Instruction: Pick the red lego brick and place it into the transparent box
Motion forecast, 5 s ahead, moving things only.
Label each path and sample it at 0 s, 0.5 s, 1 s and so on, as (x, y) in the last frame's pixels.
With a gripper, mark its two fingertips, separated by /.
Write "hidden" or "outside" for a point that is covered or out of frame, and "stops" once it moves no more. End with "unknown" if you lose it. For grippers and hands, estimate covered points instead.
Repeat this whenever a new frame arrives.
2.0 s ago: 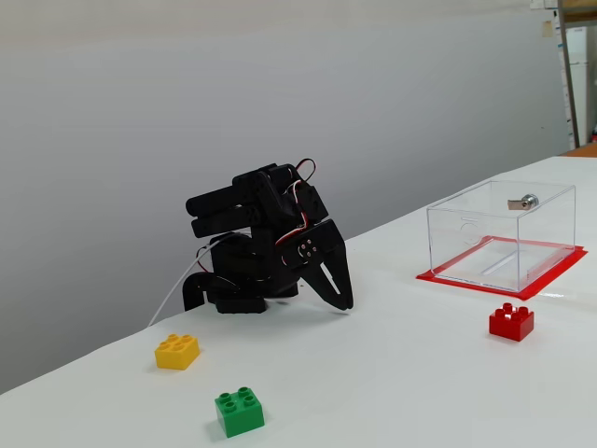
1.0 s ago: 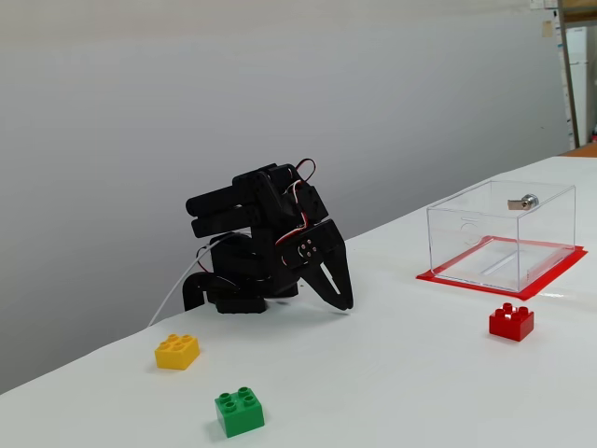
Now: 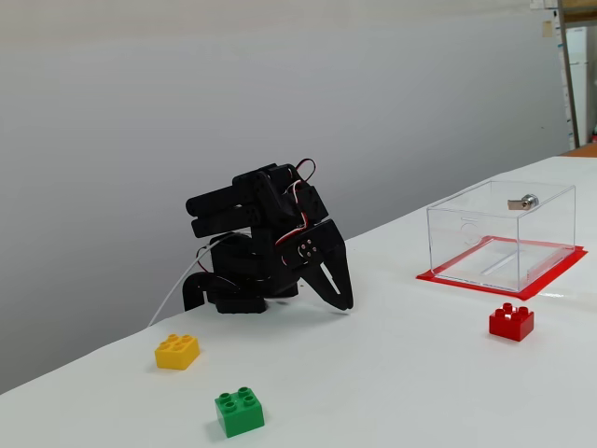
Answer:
gripper: (330, 316)/(330, 316) (330, 316)/(330, 316) (330, 316)/(330, 316) (339, 295)/(339, 295) (363, 264)/(363, 264) (403, 243)/(403, 243) (441, 257)/(441, 257) (468, 279)/(468, 279) (473, 303)/(473, 303) (491, 303)/(492, 302) (489, 313)/(504, 293)

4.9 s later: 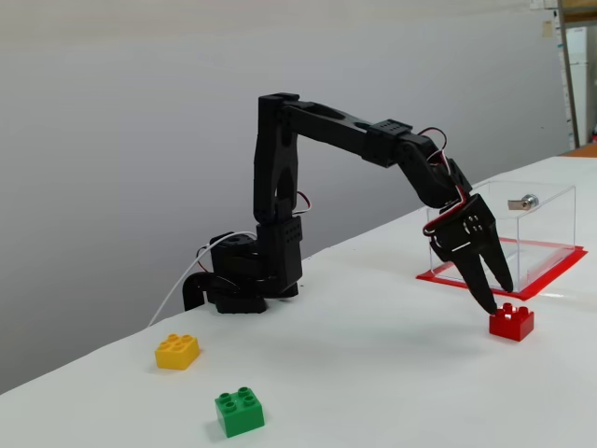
red lego brick: (511, 323) (511, 323) (511, 323) (511, 323) (513, 322) (516, 319) (522, 300) (506, 261) (486, 194) (492, 145) (502, 137)
gripper: (490, 310)/(504, 293) (489, 311)/(512, 283) (501, 308)/(520, 279) (504, 314)/(521, 285) (506, 328)/(523, 299) (508, 334)/(516, 318) (511, 328)/(517, 316) (505, 279)/(514, 268) (480, 223)/(491, 214) (503, 165)/(509, 156) (504, 160)/(502, 154)

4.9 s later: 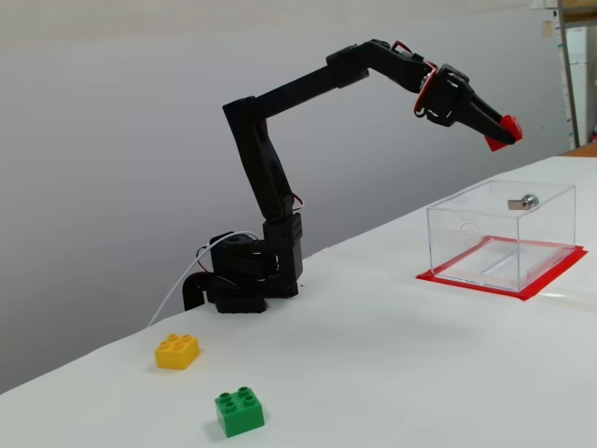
red lego brick: (503, 133) (499, 150) (500, 167) (504, 167) (514, 210) (518, 240) stops
gripper: (507, 159)/(506, 152) (492, 173)/(486, 167) (491, 188)/(484, 182) (493, 187)/(486, 181) (486, 192)/(472, 182) (486, 191)/(470, 180) (483, 184)/(483, 184) (469, 132)/(469, 132) (414, 125)/(414, 125) (363, 192)/(363, 192) (351, 244)/(351, 244)

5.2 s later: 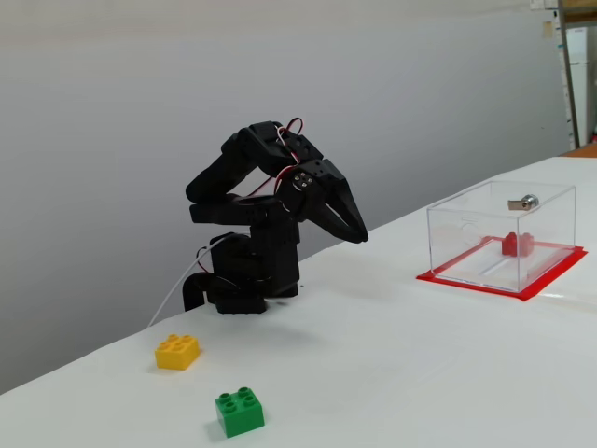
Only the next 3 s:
gripper: (350, 255)/(350, 255) (354, 274)/(354, 274) (342, 310)/(342, 310) (337, 315)/(337, 315) (329, 316)/(329, 316) stops

